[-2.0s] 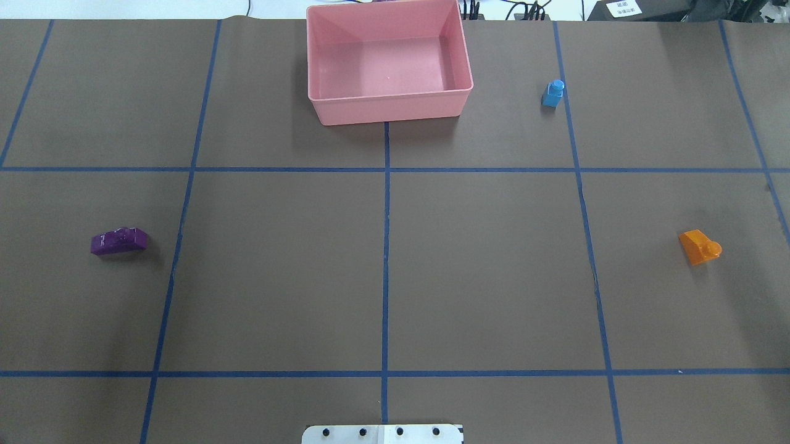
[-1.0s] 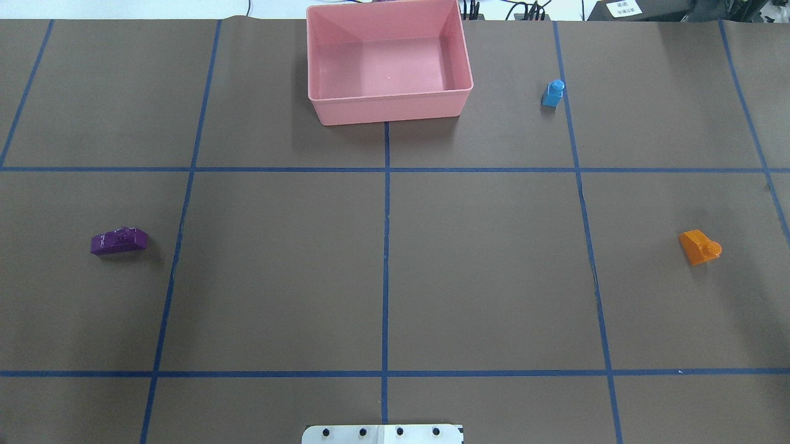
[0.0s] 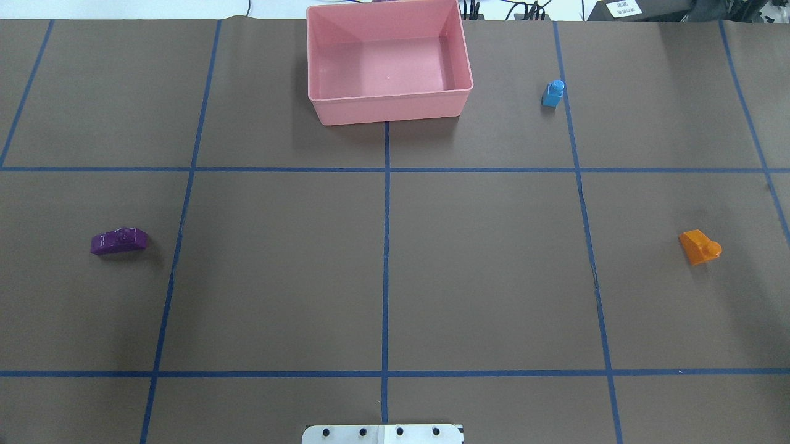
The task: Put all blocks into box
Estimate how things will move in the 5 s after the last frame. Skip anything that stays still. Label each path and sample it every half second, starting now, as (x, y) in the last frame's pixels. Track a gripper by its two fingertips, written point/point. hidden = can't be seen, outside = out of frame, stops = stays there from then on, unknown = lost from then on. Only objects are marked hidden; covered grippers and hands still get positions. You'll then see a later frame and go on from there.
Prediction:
orange block: (700, 247) (700, 247) (700, 247) (700, 247) (699, 247) (693, 230) (666, 177) (565, 94) (489, 44) (453, 46) (437, 60)
robot's right gripper: outside (756, 181)/outside (709, 220)/(753, 211) (695, 241)/(736, 232) (693, 252)/(728, 243) (698, 250)/(713, 246) (663, 183)/(678, 179) (564, 84)/(582, 83) (469, 34)/(486, 34) (443, 57)/(459, 56) (434, 66)/(451, 64)

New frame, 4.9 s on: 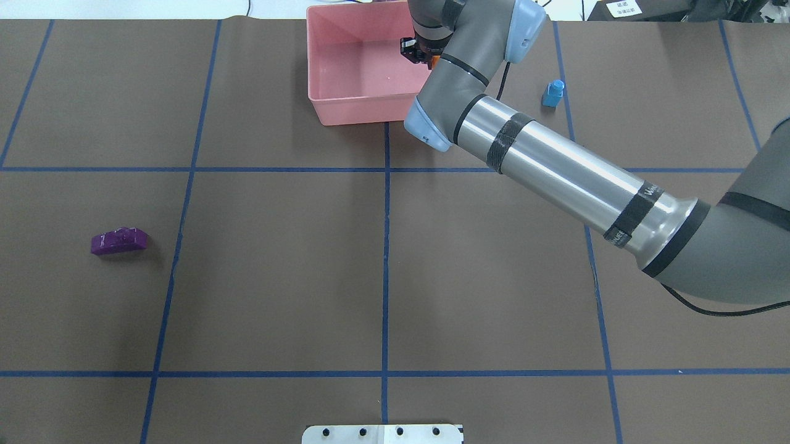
orange block: (437, 60) hidden (436, 88) stops
purple block: (118, 241) (118, 241) (118, 241) (118, 241) (118, 241) (118, 241) (118, 241) (120, 241) (122, 240) (128, 225) (182, 149)
robot's left gripper: outside outside outside outside (49, 190)/(67, 229) (99, 218)/(112, 257) (112, 216)/(125, 254) (118, 225)/(129, 260) (127, 235)/(132, 251) (133, 216)/(143, 226) (181, 141)/(196, 139)
robot's right gripper: (435, 65)/(451, 64) (417, 58)/(460, 55) (449, 51)/(498, 47) (583, 101)/(634, 93) (704, 145)/(759, 136) (772, 155)/outside (774, 154)/outside (774, 152)/outside (773, 151)/outside (772, 149)/outside (748, 120)/outside

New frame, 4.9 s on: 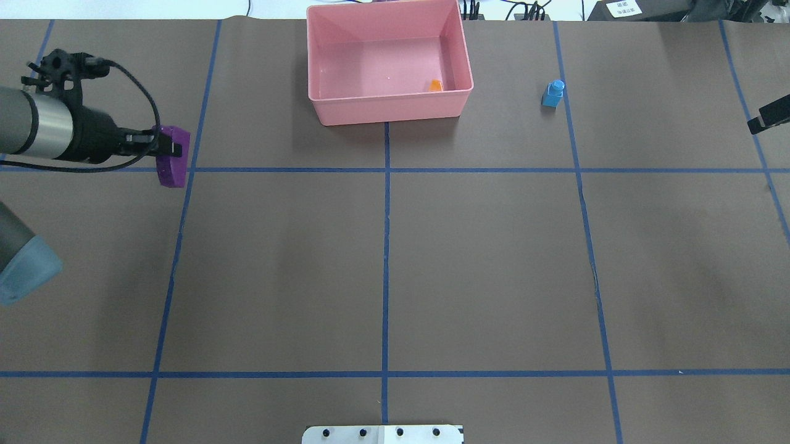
purple block: (173, 157) (238, 96) (313, 56) (343, 78) (340, 85) (333, 85) stops
small blue block: (553, 94) (553, 94) (553, 94) (553, 94) (553, 94) (553, 94) (550, 91) (516, 59) (481, 27) (447, 8) (440, 44)
robot's left gripper: (170, 154)/(185, 154) (258, 67)/(274, 59) (312, 27)/(328, 20) (325, 54)/(368, 38) (298, 71)/(343, 62) (292, 76)/(337, 69) (293, 76)/(338, 69) (293, 78)/(338, 70) (261, 102)/(306, 102) (232, 115)/(277, 120) (235, 120)/(280, 126)
robot's right gripper: (753, 127)/outside (707, 79)/(756, 69) (655, 51)/(702, 41) (613, 59)/(658, 51) (565, 70)/(608, 68) (538, 83)/(578, 87) (540, 93)/(568, 96) (544, 75)/(559, 77) (502, 9)/(517, 14) (442, 5)/(458, 11) (428, 11)/(470, 23)

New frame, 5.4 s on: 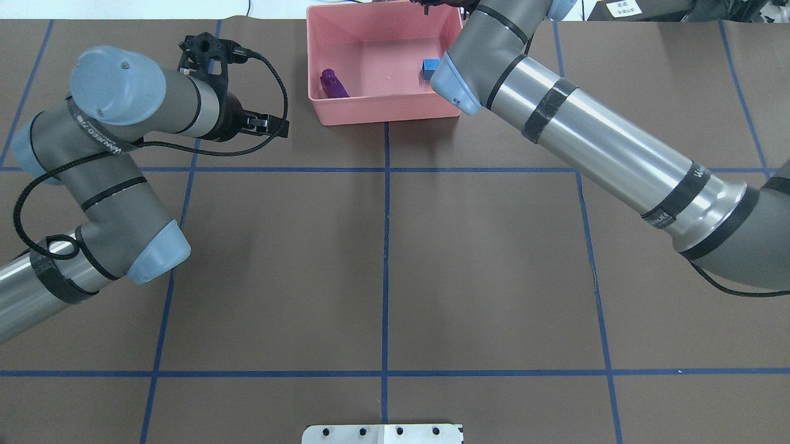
robot's left gripper: (238, 138)/(282, 146) (146, 202)/(187, 222) (42, 254)/(71, 293) outside outside outside outside outside outside outside outside
robot's right gripper: (439, 14)/(487, 21) (501, 37)/(553, 42) (577, 60)/(632, 62) (594, 67)/(649, 68) (595, 67)/(650, 68) (604, 76)/(659, 77) (611, 80)/(666, 81) stops

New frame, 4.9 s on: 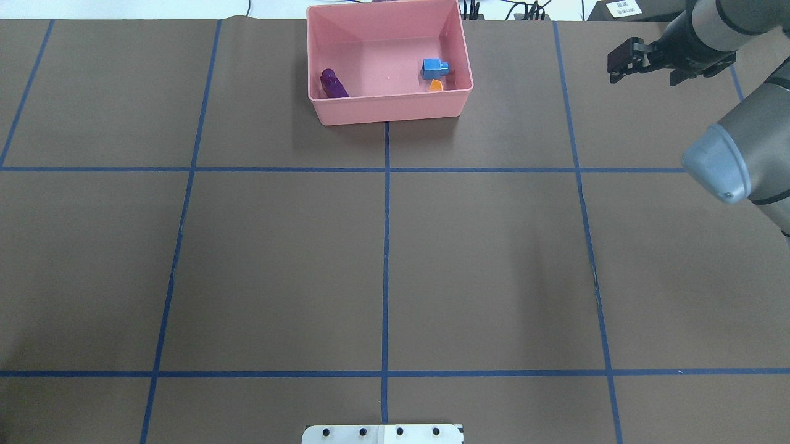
long blue four-stud block: hidden hidden hidden (2, 437) (4, 431) (34, 404) (89, 370) (156, 313) (246, 217) (308, 122) (351, 47)
robot's left gripper: outside outside outside outside outside (3, 423)/(3, 443) (82, 402)/(86, 417) (164, 338)/(171, 349) (244, 259)/(255, 266) (302, 168)/(318, 171) (350, 90)/(366, 90)
robot's right gripper: (614, 78)/(670, 80) (615, 79)/(670, 80) (615, 79)/(670, 81) (615, 79)/(670, 81) (617, 76)/(672, 78) (622, 72)/(677, 74) (640, 62)/(696, 63) (704, 65)/(761, 62) (783, 92)/outside outside outside

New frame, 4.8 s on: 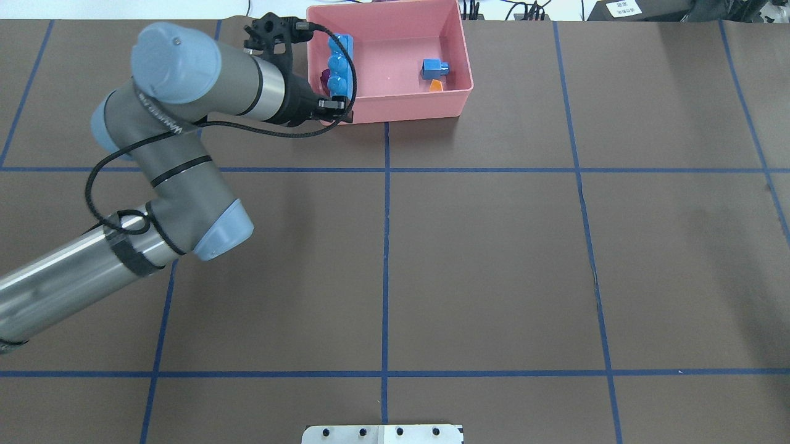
long blue four-stud block: (341, 68) (365, 19) (389, 45) (402, 65) stops
robot's left gripper: (335, 118)/(351, 119) (364, 66)/(381, 64) (363, 51)/(389, 48) (363, 52)/(409, 51) (355, 58)/(401, 58) (358, 55)/(405, 55) (362, 49)/(410, 49) (360, 39)/(411, 44) (362, 34)/(413, 43) (365, 31)/(416, 40) (367, 29)/(419, 38)

